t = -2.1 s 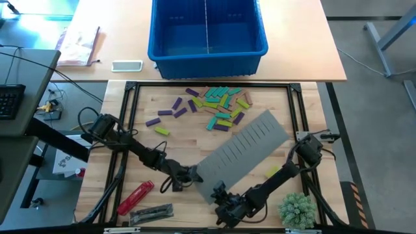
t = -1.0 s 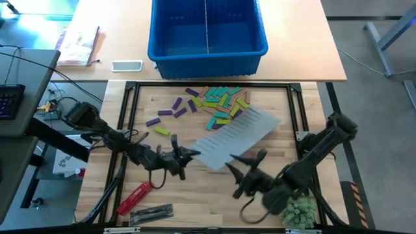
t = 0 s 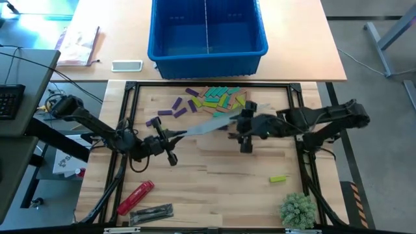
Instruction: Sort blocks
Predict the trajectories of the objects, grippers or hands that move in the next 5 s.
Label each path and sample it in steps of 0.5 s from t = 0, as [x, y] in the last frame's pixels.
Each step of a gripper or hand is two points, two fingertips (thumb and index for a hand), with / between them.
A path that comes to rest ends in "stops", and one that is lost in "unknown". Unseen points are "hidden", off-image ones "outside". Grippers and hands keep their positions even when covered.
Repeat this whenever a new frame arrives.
gray slotted divider: [222, 121] [218, 122] [221, 109] [224, 92] [243, 87] [253, 88] [257, 90] [257, 91] [259, 88] [265, 85] [266, 83]
blue plastic bin: [207, 31] [207, 31] [207, 31] [207, 31] [207, 31] [207, 31] [207, 31] [206, 36] [206, 39] [208, 45] [210, 51]
hand on the left: outside outside outside outside outside [151, 227]/[146, 214] [163, 221]/[157, 188] [168, 222]/[166, 195] outside [162, 231]/[151, 227] outside
robot's left gripper: [187, 133]/[187, 133] [186, 131]/[186, 131] [180, 129]/[180, 129] [160, 91]/[166, 98] [177, 72]/[181, 80] [188, 56]/[191, 62] [195, 51]/[197, 58] [197, 61]/[198, 67] [198, 64]/[198, 67] [199, 70]/[199, 73] [201, 89]/[200, 91]
robot's right gripper: [228, 132]/[230, 119] [222, 121]/[223, 112] [222, 121]/[222, 121] [245, 101]/[245, 101] [255, 95]/[255, 95] [263, 94]/[263, 94] [265, 97]/[265, 97] [265, 96]/[265, 96] [266, 94]/[266, 94] [270, 91]/[270, 91] [278, 87]/[278, 87]

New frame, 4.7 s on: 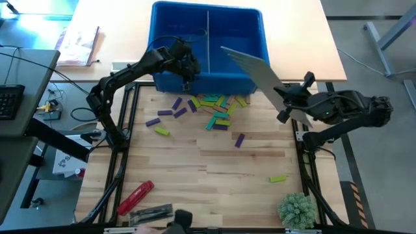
gray slotted divider: [268, 83] [264, 82] [259, 81] [247, 74] [226, 59] [224, 55] [228, 58] [220, 67] [218, 69] [209, 67] [202, 64]
blue plastic bin: [210, 47] [211, 53] [211, 59] [212, 63] [212, 63] [213, 63] [214, 63] stops
robot's left gripper: [200, 78]/[200, 80] [200, 93]/[200, 99] [198, 92]/[196, 102] [191, 70]/[191, 81] [166, 61]/[167, 76] [166, 54]/[169, 68] [185, 56]/[187, 69] [189, 60]/[190, 71] [191, 69]/[191, 69] [178, 64]/[178, 64] [153, 59]/[153, 59]
robot's right gripper: [274, 89]/[274, 89] [278, 87]/[278, 87] [271, 84]/[272, 84] [264, 77]/[264, 77] [236, 56]/[236, 56] [226, 59]/[226, 59] [228, 62]/[228, 62] [221, 70]/[221, 70] [222, 69]/[222, 69] [223, 69]/[225, 61] [245, 69]/[249, 58]

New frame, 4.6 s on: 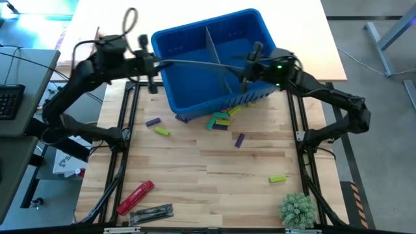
gray slotted divider: [207, 66] [201, 63] [196, 60] [191, 57] [191, 50] [199, 54] [194, 48] [196, 51] stops
robot's left gripper: [172, 61]/[172, 61] [149, 58]/[149, 58] [142, 53]/[142, 53] [136, 53]/[136, 53] [137, 50]/[137, 50] [150, 49]/[150, 49] stops
robot's right gripper: [227, 68]/[230, 58] [248, 72]/[251, 61] [261, 75]/[265, 65] [256, 71]/[260, 62] [250, 86]/[253, 78] [240, 94]/[242, 86] [277, 77]/[284, 69] [280, 78]/[289, 75] [263, 89]/[271, 87] [267, 87]/[275, 84] [266, 75]/[273, 70]

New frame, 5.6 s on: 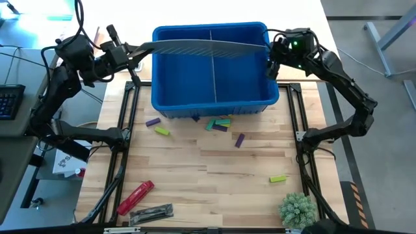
gray slotted divider: [198, 48] [200, 52] [202, 55] [207, 61] [210, 64] [210, 65] [211, 63] [212, 58] stops
hand on the right: outside outside outside outside outside outside outside outside [315, 227]/[317, 217] [309, 217]/[311, 208] [310, 212]/[313, 203]
robot's left gripper: [152, 46]/[152, 46] [153, 52]/[153, 52] [161, 53]/[161, 54] [162, 52]/[165, 62] [167, 50]/[170, 59] [163, 50]/[165, 58] [161, 58]/[162, 58] [168, 50]/[168, 50] [172, 49]/[172, 49] [170, 50]/[170, 50] [174, 53]/[174, 53]
robot's right gripper: [261, 57]/[266, 47] [253, 60]/[255, 51] [258, 61]/[258, 61] [263, 68]/[263, 68] [261, 69]/[261, 69] [261, 71]/[261, 71] [259, 65]/[259, 65] [258, 54]/[258, 54] [262, 56]/[262, 56] [257, 56]/[257, 56] [261, 52]/[261, 52]

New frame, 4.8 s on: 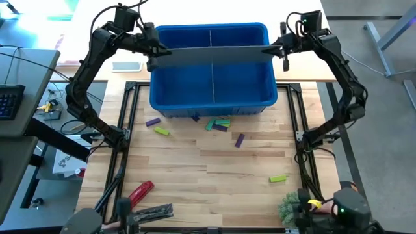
hand on the left: [122, 229]/[120, 222] [122, 226]/[120, 219] [123, 225]/[121, 217] [125, 223]/[122, 215] [126, 220]/[124, 212] stops
hand on the right: [312, 214]/[315, 205] [307, 209]/[309, 200] [310, 209]/[312, 200] [311, 208]/[314, 199] [306, 208]/[309, 199] [302, 209]/[304, 201] [301, 211]/[303, 203] [299, 211]/[302, 202] [305, 216]/[308, 208] [303, 214]/[306, 206] [304, 213]/[306, 204]
robot's left gripper: [173, 53]/[173, 53] [174, 49]/[174, 49] [175, 46]/[175, 46] [176, 46]/[176, 46] [177, 43]/[177, 43] stops

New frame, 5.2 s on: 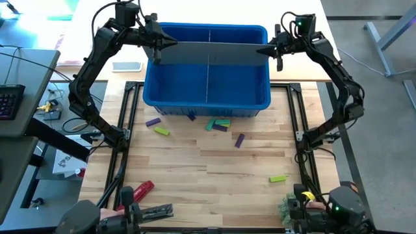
hand on the left: [127, 218]/[124, 211] [125, 217]/[123, 209] [125, 216]/[123, 209] [125, 216]/[123, 208] [127, 216]/[125, 208] [136, 211]/[133, 203] [137, 211]/[134, 203] [136, 211]/[133, 202] [134, 214]/[131, 206] [136, 215]/[133, 208] [137, 217]/[134, 209]

